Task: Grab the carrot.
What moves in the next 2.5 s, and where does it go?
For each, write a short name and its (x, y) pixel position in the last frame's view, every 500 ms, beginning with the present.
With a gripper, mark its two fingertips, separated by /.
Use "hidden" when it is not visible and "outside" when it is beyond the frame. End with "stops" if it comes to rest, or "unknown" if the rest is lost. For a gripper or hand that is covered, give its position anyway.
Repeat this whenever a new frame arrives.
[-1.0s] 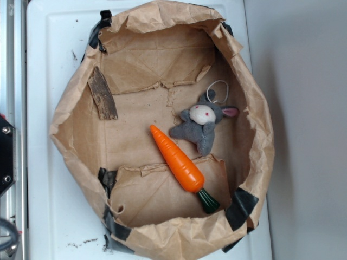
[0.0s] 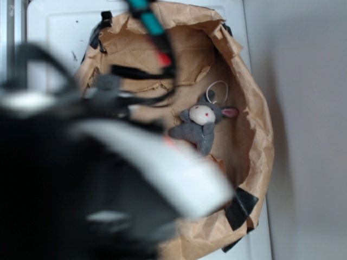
orange toy carrot: (184, 169) hidden (184, 169) (184, 169) hidden (176, 138)
black robot gripper: (111, 157)/(98, 217) (161, 123)/(150, 187) (187, 106)/(176, 160) (190, 140)/(173, 179) (193, 152)/(180, 172) (181, 131)/(171, 150)

